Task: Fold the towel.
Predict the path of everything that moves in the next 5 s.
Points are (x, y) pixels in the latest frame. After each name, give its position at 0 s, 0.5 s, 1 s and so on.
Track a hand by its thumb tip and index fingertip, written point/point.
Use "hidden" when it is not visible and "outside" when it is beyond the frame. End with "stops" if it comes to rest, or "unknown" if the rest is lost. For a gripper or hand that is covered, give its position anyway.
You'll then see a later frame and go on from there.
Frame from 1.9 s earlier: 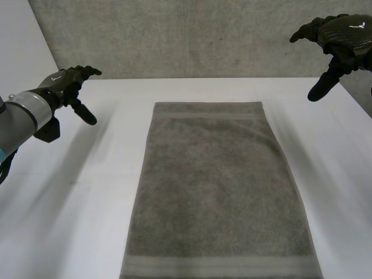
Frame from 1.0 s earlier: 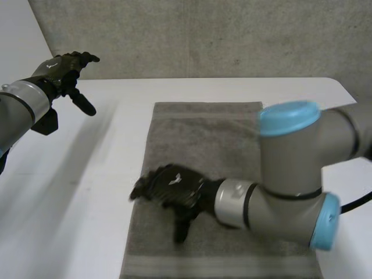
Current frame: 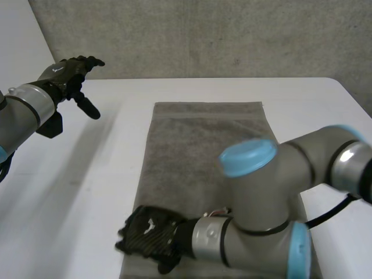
gray towel: (216, 191) (216, 191) (213, 191) (210, 192) (208, 192) (208, 192) (208, 192) (198, 181) (189, 171) stops
left robot hand: (98, 116)/(103, 64) (127, 154)/(144, 100) (129, 159)/(147, 105) (123, 157)/(141, 101) (118, 155)/(134, 98) (112, 154)/(127, 97) (106, 153)/(119, 95) (113, 164)/(128, 108) (126, 173)/(142, 119) (146, 164)/(159, 114) (166, 155)/(175, 108)
right robot hand: (163, 270)/(118, 246) (274, 237)/(231, 209) (273, 215)/(236, 190) (244, 195)/(214, 177) (230, 187)/(204, 173) (239, 197)/(213, 181) (248, 206)/(222, 190) (250, 161)/(232, 147) (252, 117)/(241, 103) (256, 130)/(241, 109) (260, 143)/(241, 115)

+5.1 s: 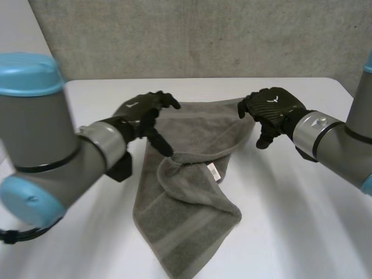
gray towel: (189, 174) (189, 174) (189, 177) (190, 181) (190, 185) (201, 153) (211, 125) (205, 142) (201, 156) stops
left robot hand: (170, 153)/(178, 107) (172, 159)/(178, 139) (178, 161)/(183, 150) (185, 160)/(191, 149) (193, 159)/(198, 148) (168, 134)/(174, 123) (138, 114)/(146, 102) (123, 146)/(132, 119) (115, 171)/(124, 133) (128, 172)/(133, 138) (120, 170)/(124, 141)
right robot hand: (260, 146)/(241, 116) (240, 152)/(225, 131) (241, 158)/(227, 142) (256, 164)/(241, 149) (270, 170)/(255, 157) (260, 163)/(245, 152) (248, 160)/(233, 149) (251, 185)/(235, 166) (255, 206)/(236, 179) (259, 210)/(236, 175) (260, 208)/(238, 172)

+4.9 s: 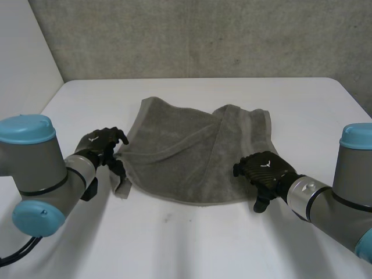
gray towel: (201, 156) (199, 152) (197, 151) (195, 150) (193, 148) (191, 147) (191, 148) (188, 146) (192, 147) (206, 158) (198, 88)
left robot hand: (123, 175)/(127, 143) (109, 151)/(114, 136) (100, 143)/(105, 134) (97, 146)/(103, 136) (98, 149)/(104, 139) (99, 151)/(105, 141) (100, 153)/(106, 143) (101, 154)/(107, 144) (104, 164)/(110, 154) (108, 177)/(114, 166) outside
right robot hand: (258, 210)/(236, 174) (267, 201)/(245, 164) (277, 200)/(257, 170) (279, 196)/(264, 176) (280, 183)/(270, 170) (282, 179)/(272, 166) (279, 180)/(268, 163) (278, 162)/(269, 149) (294, 162)/(283, 152) (323, 189)/(307, 178) outside

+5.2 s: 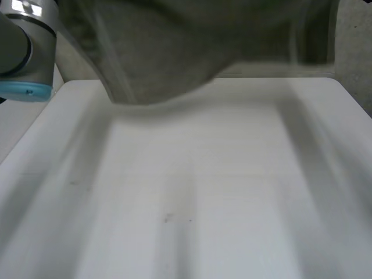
gray towel: (189, 38) (210, 139) (213, 181) (208, 102) (194, 89) (202, 157) (200, 179) (200, 131) (202, 91) (199, 141) (198, 170)
left robot hand: outside (116, 159)/(125, 145) (77, 201)/(91, 188) (98, 100)/(106, 84) (94, 93)/(101, 85) (80, 179)/(91, 168) (79, 192)/(93, 180) (87, 103)/(97, 92) (76, 62)/(85, 49) (82, 161)/(92, 149) (83, 172)/(94, 161)
right robot hand: outside (298, 170)/(286, 159) (344, 217)/(324, 204) (335, 40)/(325, 26) (303, 101)/(292, 87) (327, 191)/(308, 180) (343, 199)/(325, 186) (333, 115)/(321, 102) (332, 69)/(321, 55) (317, 156)/(302, 143) (330, 184)/(312, 172)

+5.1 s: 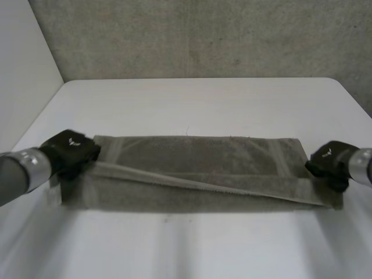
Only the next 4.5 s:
gray towel: (198, 175) (197, 164) (196, 161) (196, 161) (196, 161) (197, 159) (198, 159) (218, 161) (230, 164) (206, 164)
left robot hand: (83, 170)/(95, 159) (103, 143)/(116, 129) (100, 139)/(121, 108) (98, 134)/(118, 94) (102, 160)/(121, 117) (103, 160)/(121, 116) (103, 162)/(121, 117) (102, 161)/(121, 116) stops
right robot hand: (334, 187)/(316, 175) (311, 155)/(296, 141) (314, 147)/(294, 116) (314, 150)/(299, 125) (303, 178)/(291, 161) (308, 173)/(292, 137) (318, 186)/(301, 156) (333, 150)/(323, 135) (272, 142)/(261, 130) (149, 178)/(138, 169)

